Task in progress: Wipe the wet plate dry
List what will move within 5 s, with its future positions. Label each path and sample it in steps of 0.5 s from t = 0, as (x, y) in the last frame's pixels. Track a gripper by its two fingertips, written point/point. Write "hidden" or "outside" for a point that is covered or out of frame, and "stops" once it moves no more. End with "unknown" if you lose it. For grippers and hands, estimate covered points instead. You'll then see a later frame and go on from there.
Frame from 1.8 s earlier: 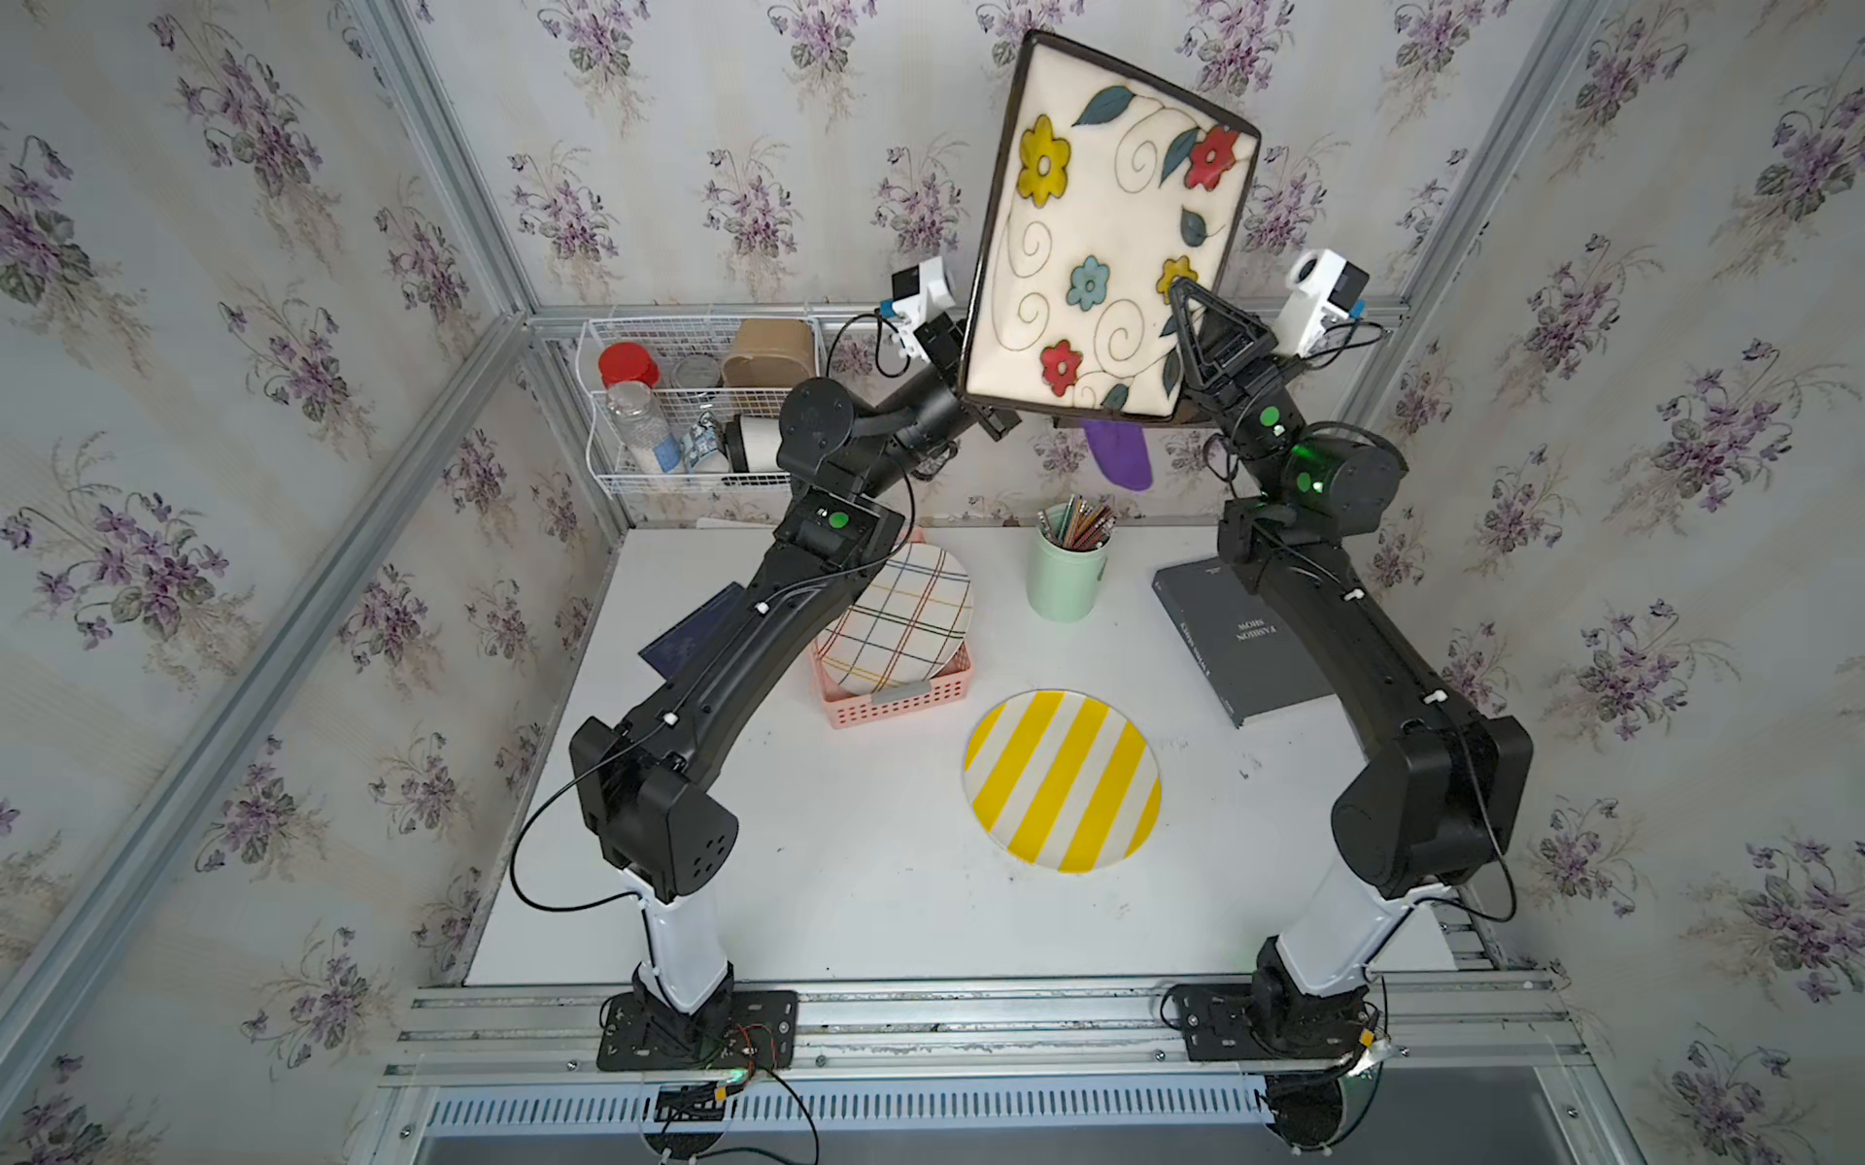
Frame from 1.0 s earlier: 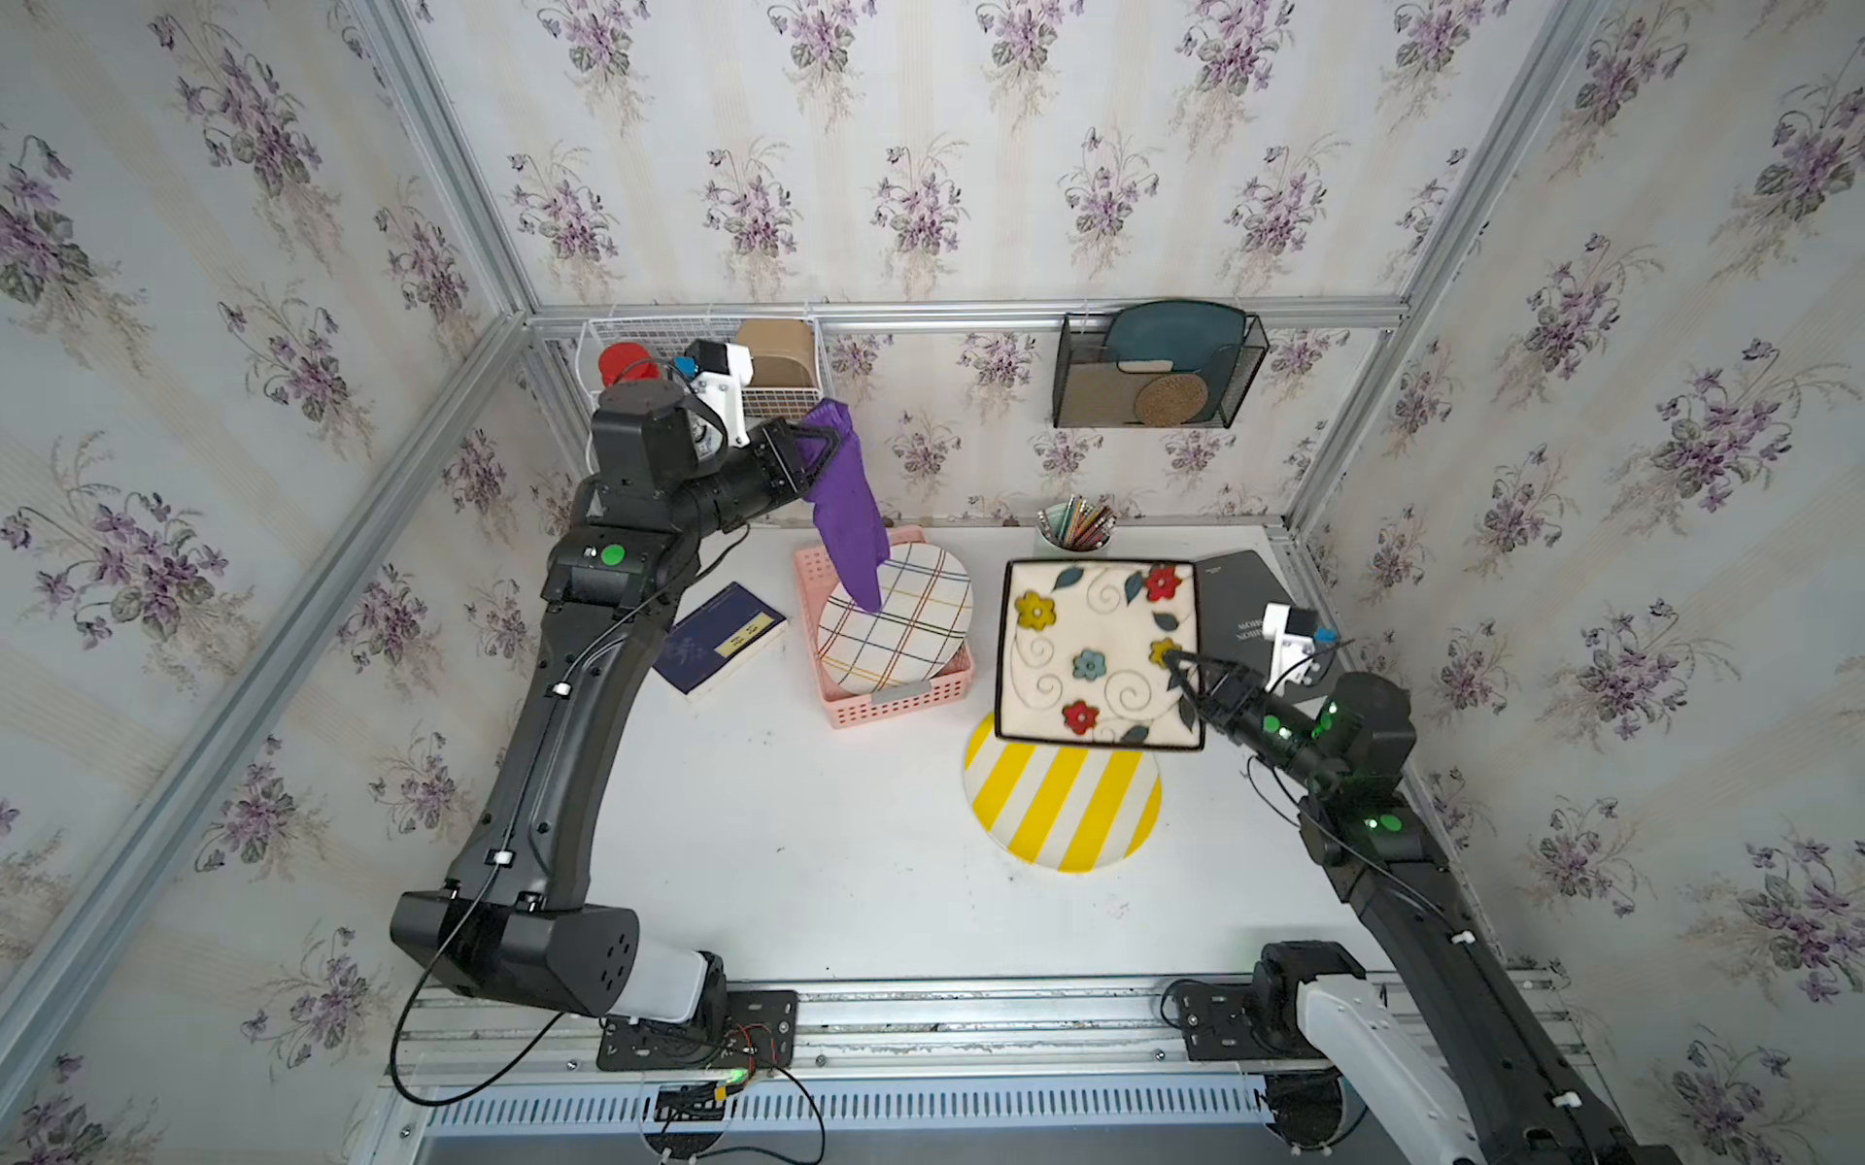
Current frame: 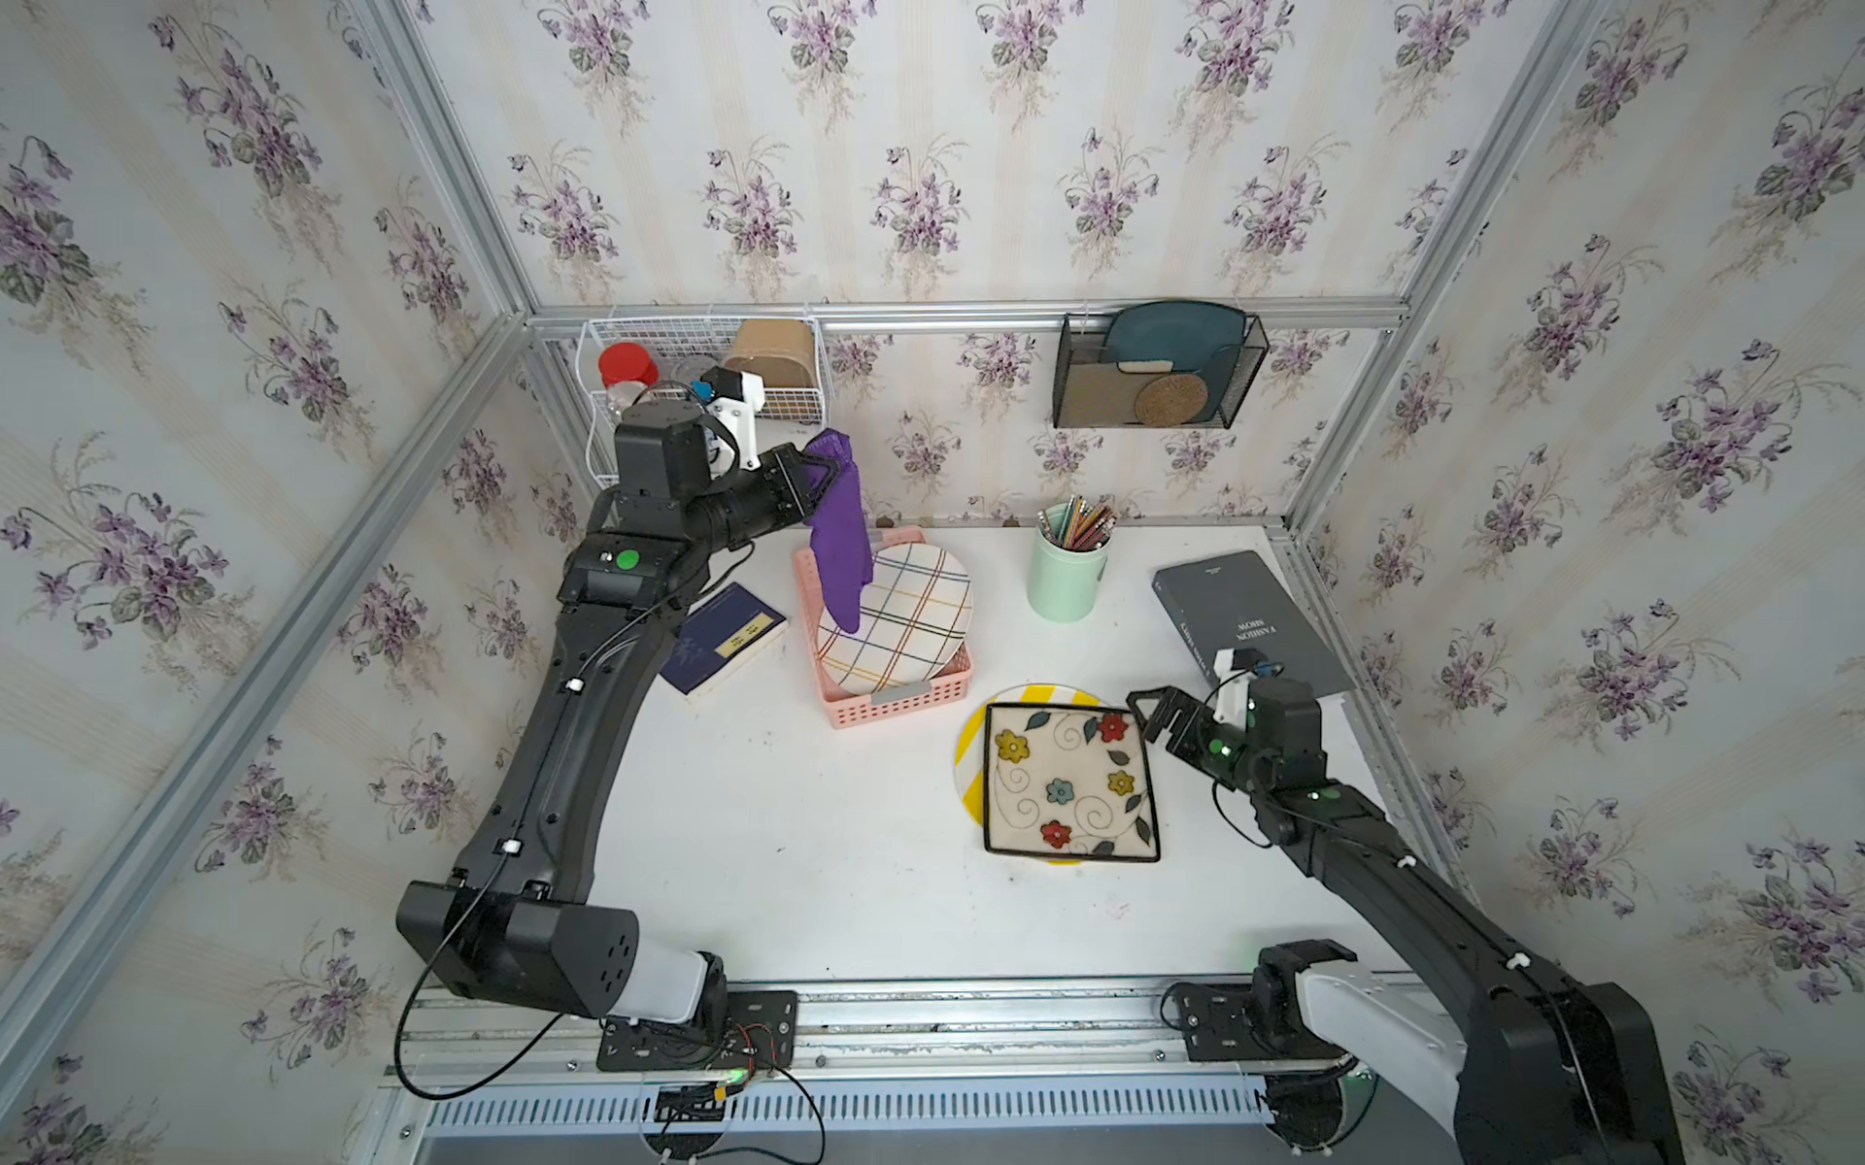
round plaid plate: (895, 617) (895, 617) (895, 617) (898, 571) (868, 542) (873, 525) (863, 527) (863, 530) (888, 515) (923, 495) (911, 514)
purple cloth: (836, 527) (839, 539) (839, 545) (836, 550) (860, 548) (869, 569) (866, 585) (857, 577) (887, 560) (905, 549) (873, 545)
robot's left gripper: (833, 466)/(837, 464) (833, 478)/(837, 476) (829, 484)/(833, 482) (828, 489)/(832, 487) (865, 488)/(870, 488) (858, 517)/(886, 523) (814, 479)/(886, 488) (820, 591)/(880, 610) (886, 553)/(892, 554) (871, 559)/(877, 560) (830, 535)/(836, 536)
robot's right gripper: (1130, 699)/(1177, 727) (990, 596)/(1028, 607) (952, 595)/(966, 600) (964, 551)/(967, 552) (957, 531)/(959, 533) (963, 514)/(965, 516) (958, 519)/(959, 521) (948, 517)/(949, 519) (932, 541)/(934, 543) (976, 508)/(978, 511) (954, 533)/(957, 535)

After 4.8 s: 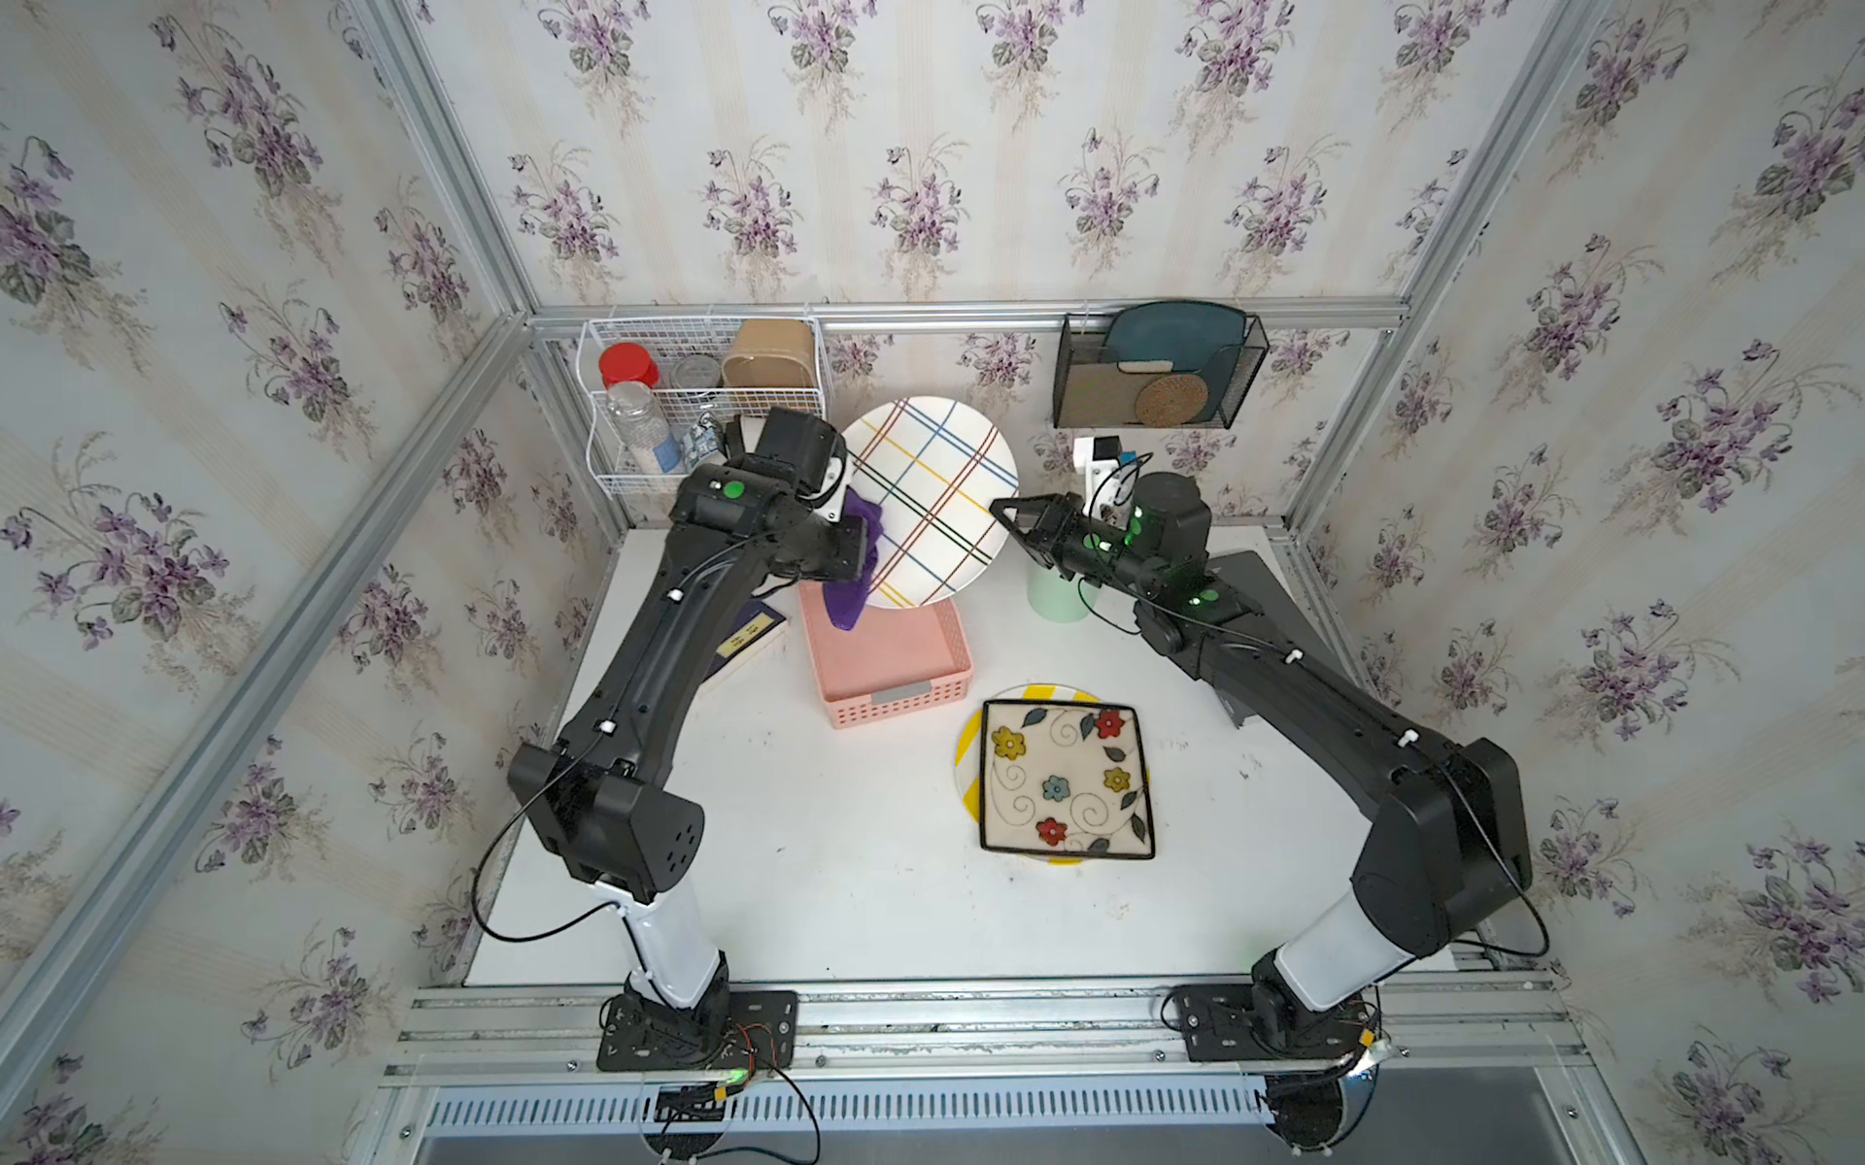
round plaid plate: (918, 504) (900, 530) (883, 556) (933, 498) (918, 504) (951, 464) (1045, 364) (1025, 317) (1007, 286) (1035, 258) (1062, 230)
purple cloth: (851, 556) (906, 527) (962, 498) (953, 523) (933, 505) (902, 453) (872, 398) hidden hidden hidden (1055, 367)
robot's left gripper: (844, 561)/(850, 561) (887, 512)/(893, 513) (960, 504)/(964, 505) (1010, 567)/(1014, 569) (881, 510)/(887, 510) (882, 464)/(887, 463) (858, 415)/(860, 412) (918, 302)/(917, 298) (981, 305)/(979, 301) (1050, 291)/(1047, 286) (1039, 289)/(1036, 285)
robot's right gripper: (990, 505)/(991, 508) (981, 528)/(984, 530) (965, 532)/(966, 533) (1027, 500)/(1029, 502) (1007, 504)/(1009, 506) (1041, 490)/(1043, 491) (1175, 399)/(1173, 400) (1091, 433)/(1089, 434) (1160, 330)/(1158, 331) (1159, 321)/(1156, 322) (1115, 348)/(1112, 348)

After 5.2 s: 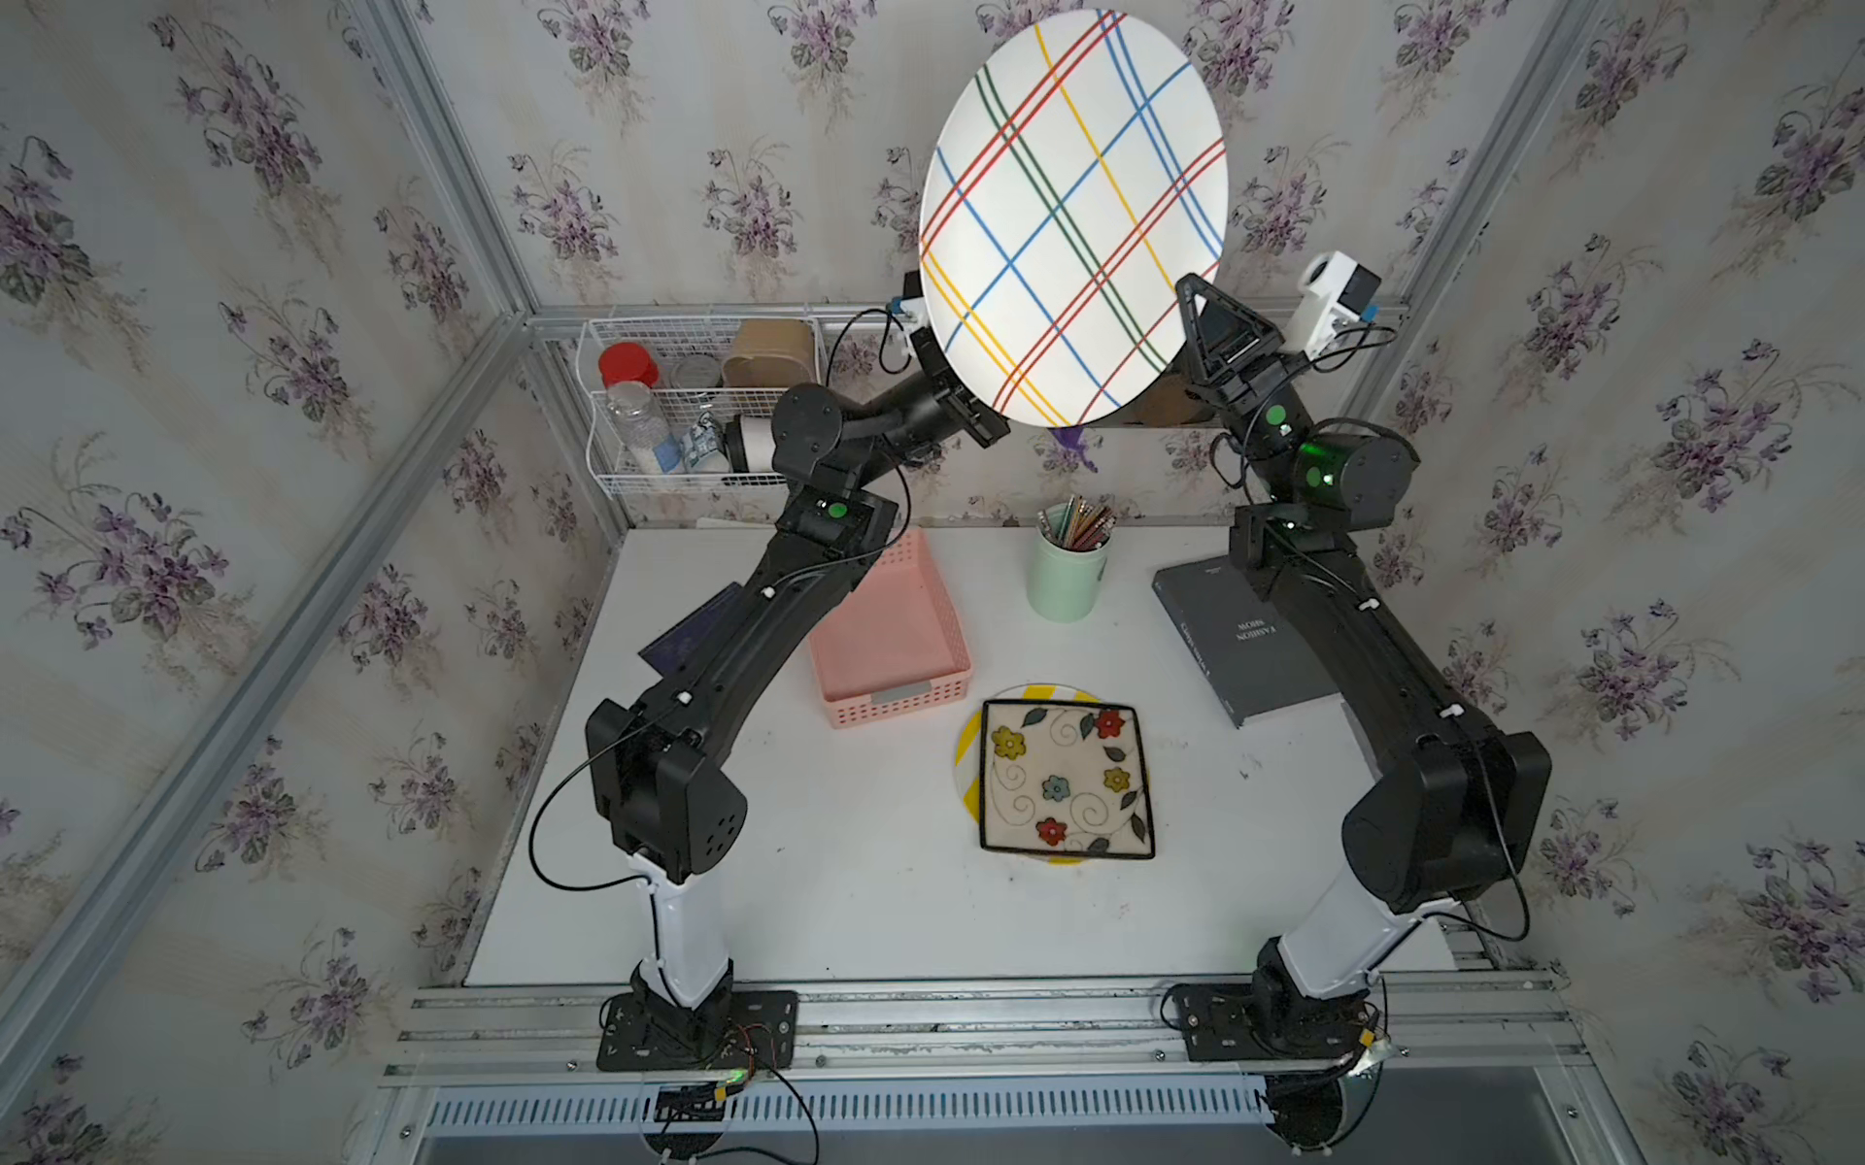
round plaid plate: (1072, 218) (1026, 325) (980, 432) (967, 463) (1003, 459) (1065, 473) (1075, 464) (1084, 454) (1085, 431) (1074, 389) (1081, 372)
purple cloth: (1055, 367) (1025, 413) (994, 459) (994, 499) (967, 503) (890, 458) (898, 417) (905, 377) (942, 344) (991, 332) hidden
robot's left gripper: (1064, 329)/(1062, 325) (923, 350)/(923, 348) (894, 442)/(899, 442) (964, 473)/(969, 473) (981, 509)/(985, 511) (911, 422)/(913, 419) (959, 334)/(957, 330) (927, 347)/(924, 344) (955, 337)/(953, 334) (1004, 318)/(1002, 314) (1058, 347)/(1056, 343)
robot's right gripper: (1183, 283)/(1180, 283) (1208, 378)/(1208, 380) (1037, 463)/(1039, 465) (1040, 486)/(1042, 487) (1158, 419)/(1160, 421) (1173, 473)/(1172, 475) (1135, 441)/(1134, 443) (1192, 411)/(1191, 412) (1187, 411)/(1185, 413) (1183, 387)/(1180, 388) (1221, 342)/(1218, 343)

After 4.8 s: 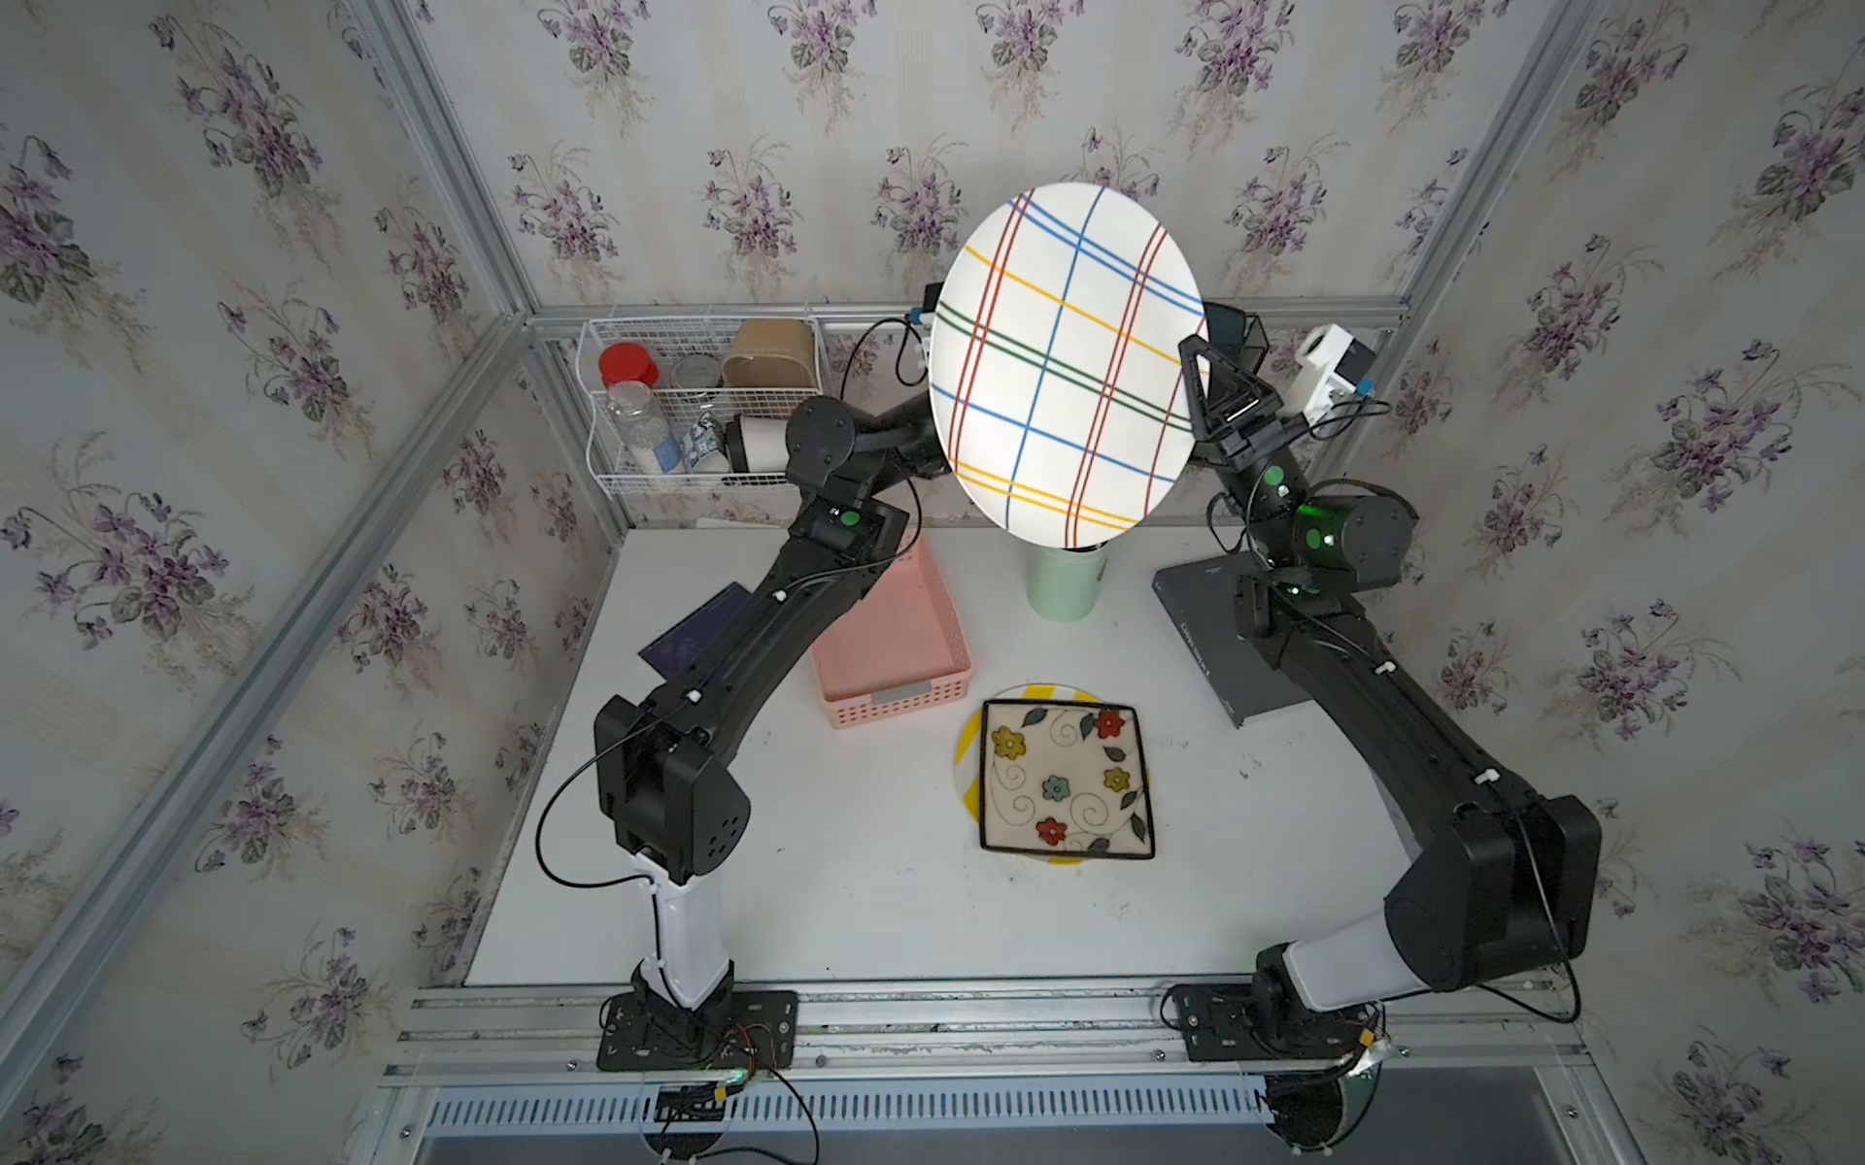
round plaid plate: (1067, 364) (1102, 385) (1137, 405) (1117, 549) (1069, 733) (1055, 754) stops
purple cloth: hidden hidden (932, 431) (872, 519) (790, 648) (778, 714) (781, 749) (793, 760) stops
robot's left gripper: (1079, 353)/(1077, 349) (1080, 349)/(1078, 345) (1042, 406)/(1040, 402) (858, 457)/(861, 455) (806, 640)/(812, 639) (782, 702)/(788, 700) (761, 725)/(808, 705) (710, 706)/(777, 685) (695, 725)/(759, 718) (721, 667)/(783, 665) (695, 672)/(754, 664)
robot's right gripper: (1185, 344)/(1182, 344) (1166, 364)/(1162, 365) (1257, 334)/(1255, 336) (1201, 584)/(1202, 586) (1147, 700)/(1149, 702) (1132, 717)/(1137, 721) (1155, 648)/(1207, 680) (1227, 641)/(1291, 680) (1237, 695)/(1309, 725) (1206, 669)/(1278, 685) (1201, 656)/(1274, 669)

